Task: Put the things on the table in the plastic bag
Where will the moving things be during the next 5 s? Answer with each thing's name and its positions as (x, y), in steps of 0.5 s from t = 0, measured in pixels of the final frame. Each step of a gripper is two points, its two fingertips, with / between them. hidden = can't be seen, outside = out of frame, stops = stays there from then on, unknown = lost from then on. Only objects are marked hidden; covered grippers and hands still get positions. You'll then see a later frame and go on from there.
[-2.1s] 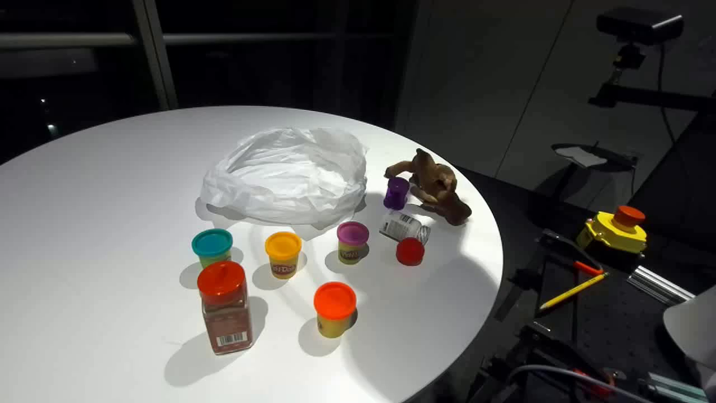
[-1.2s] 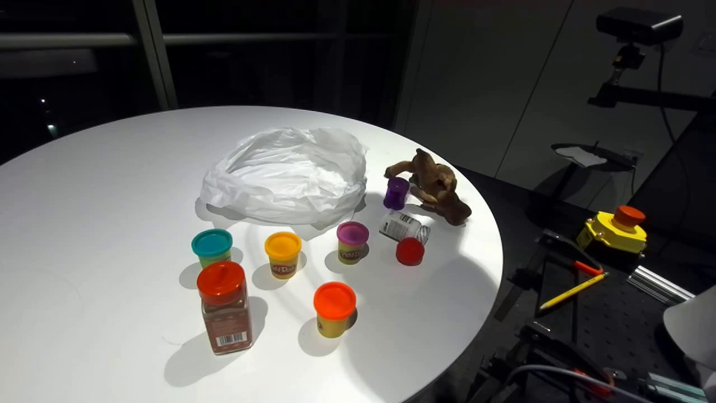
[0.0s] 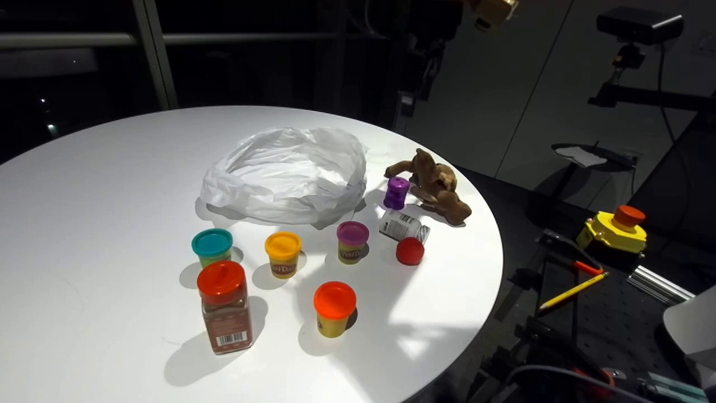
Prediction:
small purple container: (396, 194) (396, 194) (398, 192) (401, 191) (400, 178) (370, 118) (327, 123) (311, 151) stops
gripper: (421, 102)/(407, 117) (412, 157)/(396, 174) (403, 170)/(387, 188) (402, 181)/(391, 196) (409, 174)/(401, 183) (375, 94)/(364, 102) (330, 119)/(316, 128) (318, 146)/(305, 156) (322, 137)/(302, 152) (326, 82)/(299, 97) (350, 112)/(326, 136)

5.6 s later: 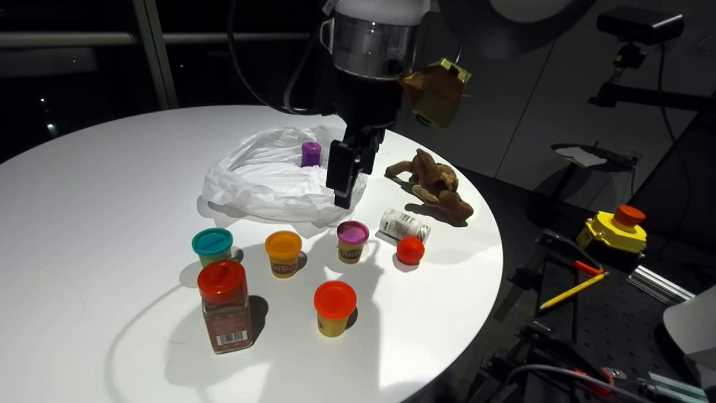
pink-lidded Play-Doh tub: (352, 242) (352, 242) (353, 241) (354, 238) (340, 161) (310, 125) (329, 163) (333, 164) stops
gripper: (363, 172)/(343, 204) (364, 198)/(345, 231) (367, 224)/(352, 259) (358, 232)/(348, 253) (346, 154)/(335, 169) (317, 117)/(302, 129) (336, 157)/(323, 169) (345, 157)/(327, 171) (331, 110)/(303, 126) (304, 94)/(273, 119) (299, 139)/(272, 178)

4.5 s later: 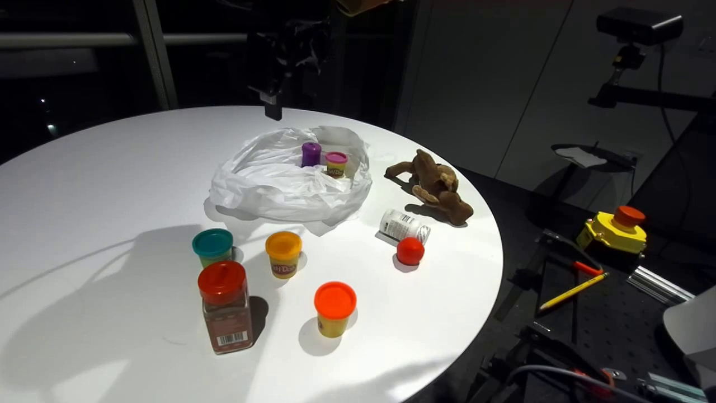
orange-lidded Play-Doh tub: (283, 254) (283, 254) (283, 254) (283, 254) (283, 254) (283, 254) (283, 254) (283, 254) (292, 210) (302, 163) (301, 140)
gripper: (306, 92)/(275, 116) (298, 137)/(271, 175) (300, 142)/(273, 181) (302, 147)/(275, 187) (296, 175)/(270, 217) (288, 199)/(263, 242) (286, 219)/(260, 261) (290, 224)/(266, 265) (293, 239)/(279, 262) (308, 168)/(290, 188) (320, 123)/(300, 137)

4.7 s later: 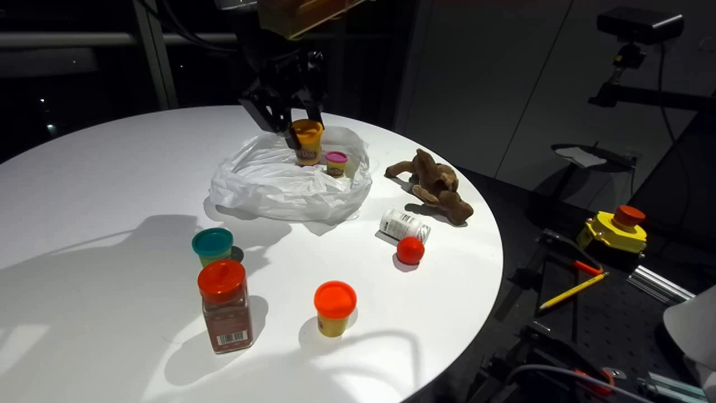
orange-lidded Play-Doh tub: (307, 141) (295, 138) (278, 148) (278, 156) stops
gripper: (317, 129)/(297, 146) (310, 127)/(289, 140) (289, 142)/(267, 153) (290, 144)/(266, 150) (280, 126)/(237, 132) (208, 129)/(139, 143) (206, 197)/(138, 232) (228, 204)/(169, 236) (239, 215)/(181, 242) (237, 218)/(172, 243) (253, 235)/(192, 264)

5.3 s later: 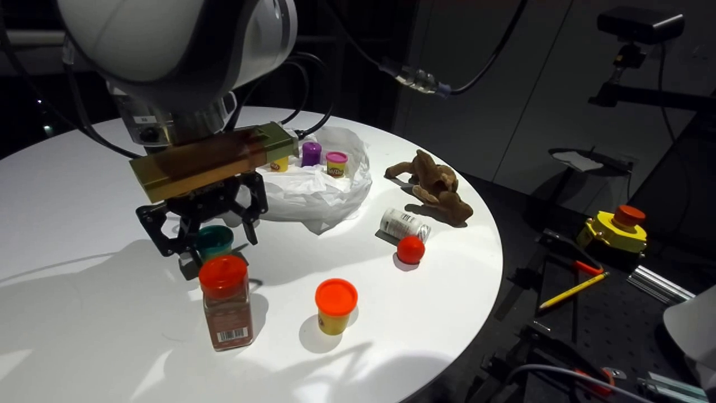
teal-lidded Play-Doh tub: (214, 251) (229, 234) (223, 182) (282, 138) (303, 157) (309, 167) stops
gripper: (252, 240)/(203, 265) (248, 237)/(219, 251) (245, 184)/(214, 195) (299, 141)/(273, 145) (321, 169)/(300, 169) (320, 172)/(292, 170) (319, 145)/(267, 146) (288, 126)/(206, 149) (245, 179)/(165, 219) (230, 224)/(151, 264) (231, 241)/(145, 288)

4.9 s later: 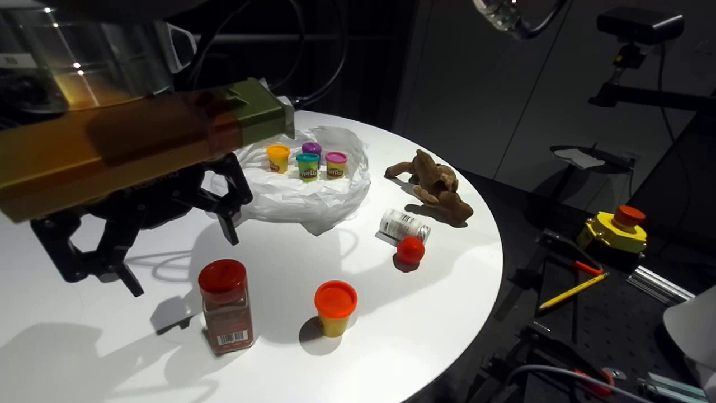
red-lidded spice jar: (226, 307) (224, 308) (223, 309) (229, 262) (239, 187) (272, 161) (293, 178) (291, 170) (289, 183) (291, 188) (292, 188)
gripper: (229, 238)/(142, 284) (250, 258)/(167, 308) (249, 280)/(197, 314) (249, 283)/(203, 312) (254, 188)/(210, 199) (294, 144)/(258, 141) (316, 177)/(287, 174) (307, 167)/(278, 161) (317, 140)/(289, 131) (331, 140)/(306, 131) (348, 152)/(308, 147)

